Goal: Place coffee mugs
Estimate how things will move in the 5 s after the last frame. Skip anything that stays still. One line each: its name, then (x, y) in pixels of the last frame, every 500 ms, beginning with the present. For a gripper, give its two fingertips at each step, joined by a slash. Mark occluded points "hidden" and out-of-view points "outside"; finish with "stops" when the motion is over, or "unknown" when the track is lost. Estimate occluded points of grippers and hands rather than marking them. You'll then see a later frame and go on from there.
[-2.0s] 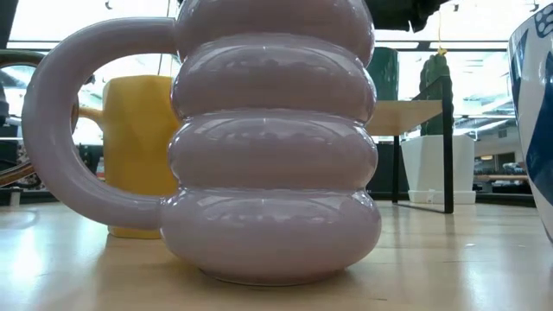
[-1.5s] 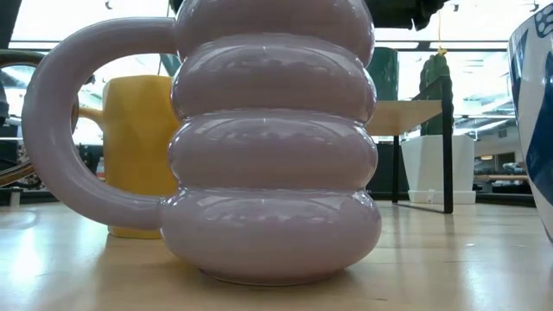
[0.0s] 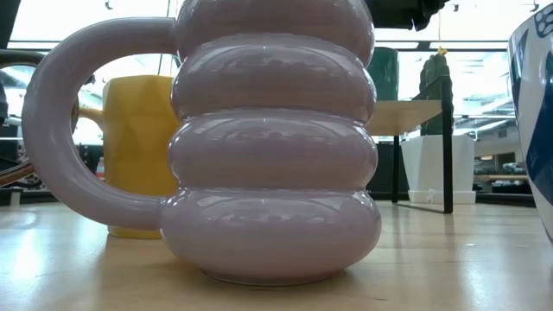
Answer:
left gripper: outside outside (200, 40)/(254, 39) (199, 39)/(253, 37) (173, 41)/(226, 37) (165, 39)/(216, 35) (170, 35)/(223, 33) (172, 33)/(226, 31) (173, 33)/(226, 31) (190, 36)/(242, 34) (198, 45)/(253, 43)
right gripper: (346, 65)/(359, 62) (340, 63)/(363, 62) (337, 62)/(365, 62) (331, 51)/(359, 51) (329, 36)/(352, 36) (344, 44)/(359, 45) (364, 59)/(375, 64) (368, 68)/(378, 73) (369, 70)/(378, 75) (366, 60)/(376, 65) (350, 40)/(360, 44)

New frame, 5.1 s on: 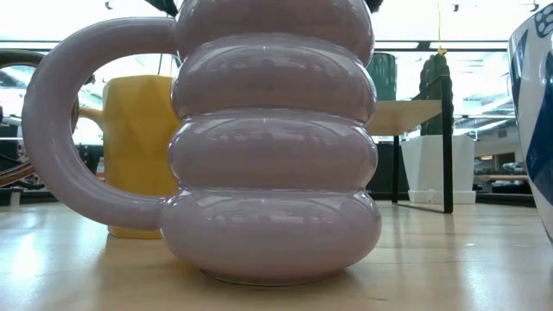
left gripper: (199, 48)/(255, 45) (200, 68)/(251, 66) (200, 89)/(247, 87) outside outside outside outside outside (339, 45)/(351, 41) (344, 50)/(356, 47) (344, 50)/(356, 47)

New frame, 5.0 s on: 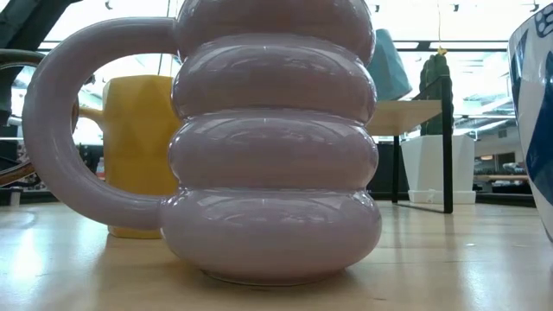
light blue faceted mug: (377, 67) (383, 66) (383, 68) (378, 69) (379, 69) (379, 69) (380, 69) (387, 69) (394, 69) stops
left gripper: (344, 50)/(356, 47) (339, 48)/(366, 43) (333, 47)/(370, 41) (335, 47)/(372, 42) (344, 49)/(379, 44) (345, 52)/(371, 48) (347, 55)/(363, 52) (354, 58)/(364, 56) (360, 59)/(369, 56) (347, 48)/(357, 46) outside
right gripper: outside outside (407, 8)/(421, 3) (403, 26)/(423, 19) (406, 40)/(420, 40) (415, 35)/(425, 36) (423, 30)/(429, 32) (427, 28)/(432, 31) (429, 29)/(433, 32) (435, 27)/(439, 30) (438, 18)/(442, 21)

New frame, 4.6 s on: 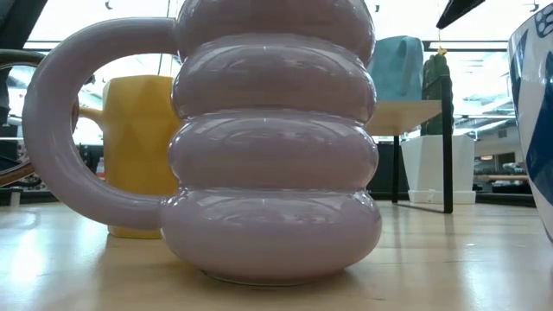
yellow faceted mug: (149, 155) (149, 155) (149, 155) (149, 155) (144, 155) (131, 155) (147, 131) (175, 59) hidden hidden hidden
left gripper: (344, 45)/(354, 43) outside outside (169, 65)/(189, 62) (138, 110)/(154, 102) (137, 114)/(151, 110) (154, 92)/(167, 88) (177, 17)/(190, 14) outside outside outside
right gripper: (436, 27)/(441, 29) (438, 16)/(442, 19) (448, 3)/(452, 6) outside outside outside outside outside outside outside outside

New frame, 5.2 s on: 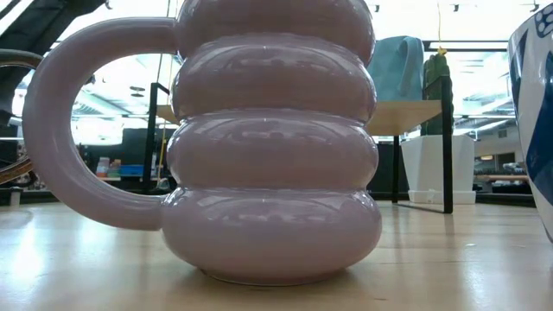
left gripper: outside outside outside outside (246, 48)/(298, 48) (223, 48)/(270, 45) (159, 43)/(200, 32) (130, 65)/(166, 45) (125, 72)/(147, 49) stops
right gripper: outside outside outside outside outside outside outside (544, 50)/(551, 35) (538, 55)/(551, 40) stops

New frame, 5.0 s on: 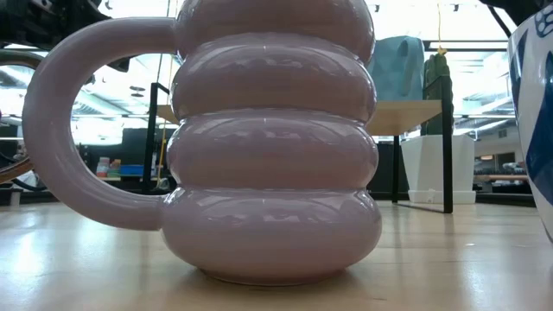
left gripper: (125, 71)/(143, 48) (126, 74)/(153, 52) stops

